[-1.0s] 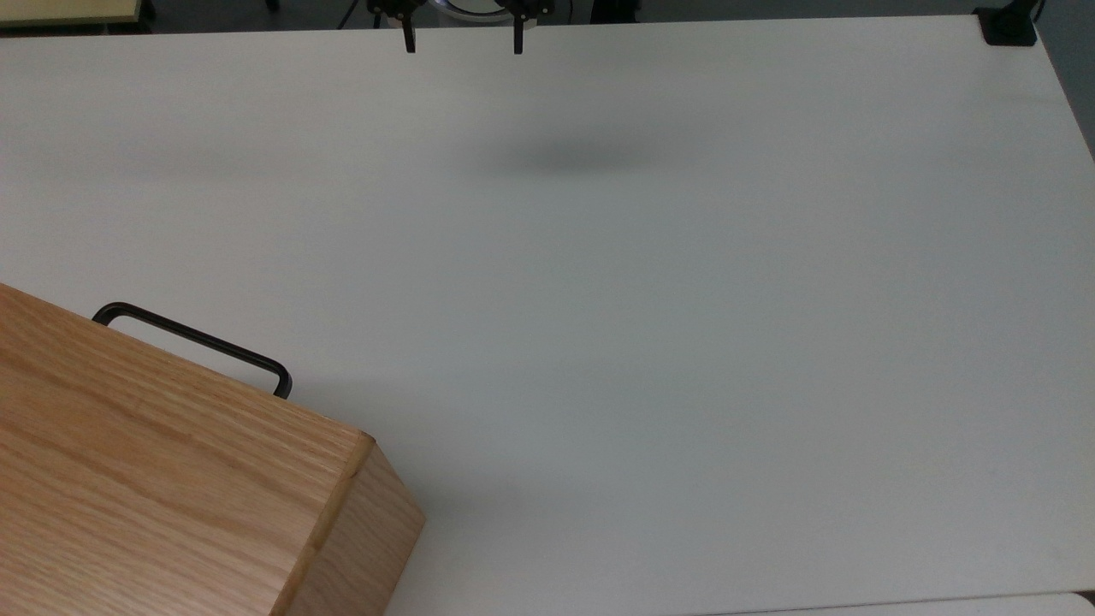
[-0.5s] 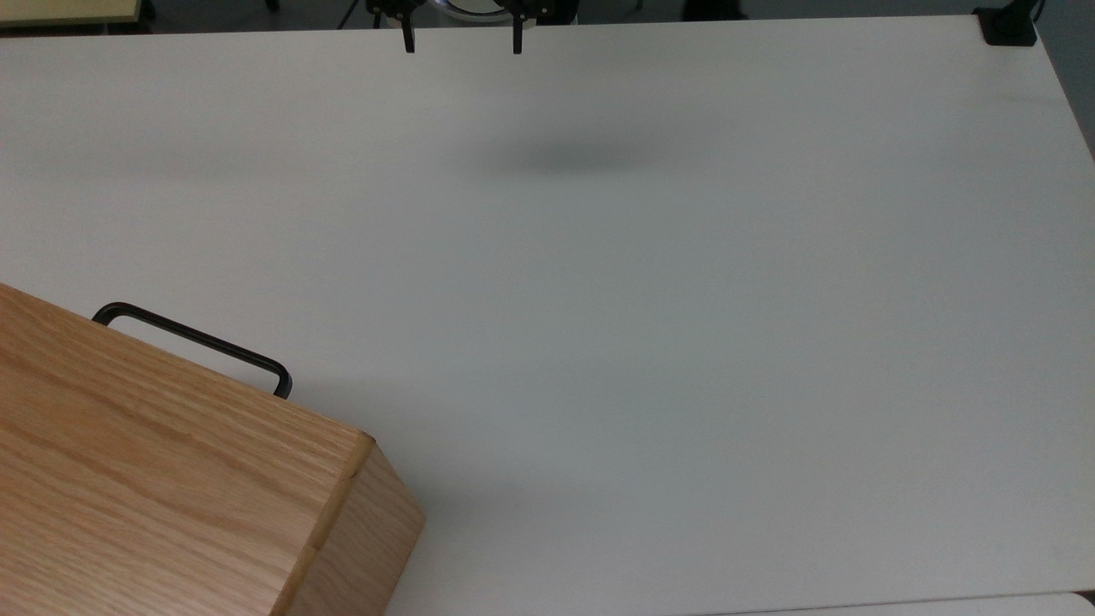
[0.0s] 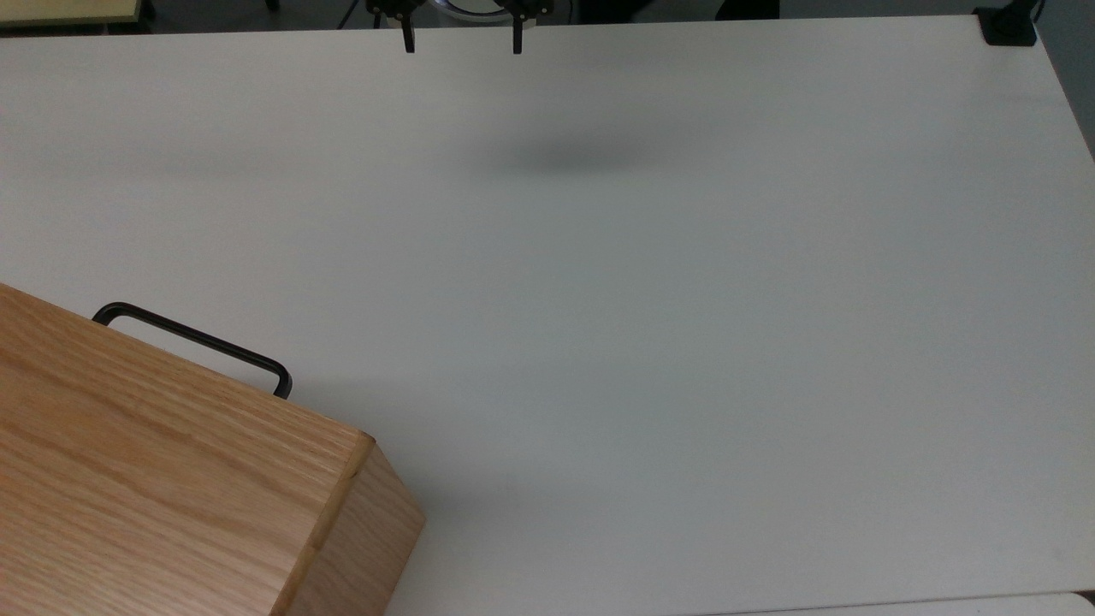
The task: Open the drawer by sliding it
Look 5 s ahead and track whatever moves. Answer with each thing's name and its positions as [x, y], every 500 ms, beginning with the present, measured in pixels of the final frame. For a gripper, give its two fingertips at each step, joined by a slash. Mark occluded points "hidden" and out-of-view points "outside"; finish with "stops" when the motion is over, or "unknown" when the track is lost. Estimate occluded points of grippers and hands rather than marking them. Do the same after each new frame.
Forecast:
wooden drawer with black handle: [103, 527] [103, 527] [103, 527] [103, 527] [103, 527] [103, 527] [103, 527] [103, 527] [104, 526] [113, 508] [164, 424]
gripper: [417, 47]/[513, 49] [416, 47]/[513, 49] [409, 44]/[504, 55] [396, 119]/[449, 172] [326, 193]/[323, 246] [265, 277]/[240, 318] [236, 325]/[210, 356] [221, 345]/[203, 365] [220, 352]/[211, 363] [227, 336]/[219, 347] [277, 253]/[273, 266]

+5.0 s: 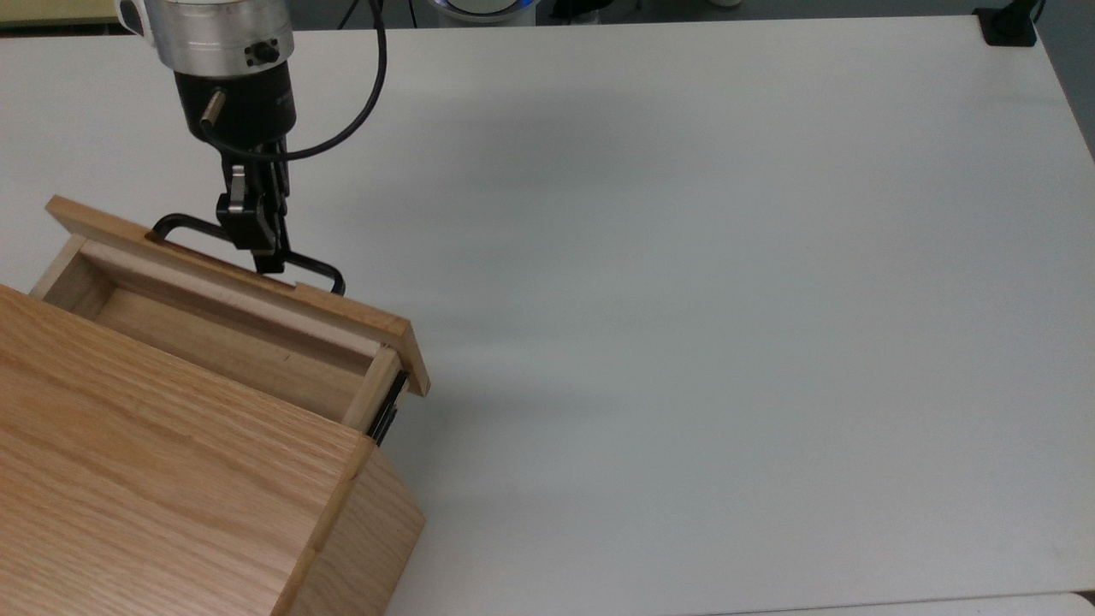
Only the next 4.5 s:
wooden drawer with black handle: [162, 426] [195, 372] [215, 336] [232, 308] [245, 287] [251, 279] stops
gripper: [276, 255]/[272, 268] [304, 207]/[303, 221] [321, 176]/[322, 191] [334, 147]/[335, 162] [365, 103]/[381, 136] [353, 55]/[395, 113] [338, 36]/[414, 72] [392, 57]/[491, 60] [396, 65]/[494, 57] [410, 44]/[507, 39]

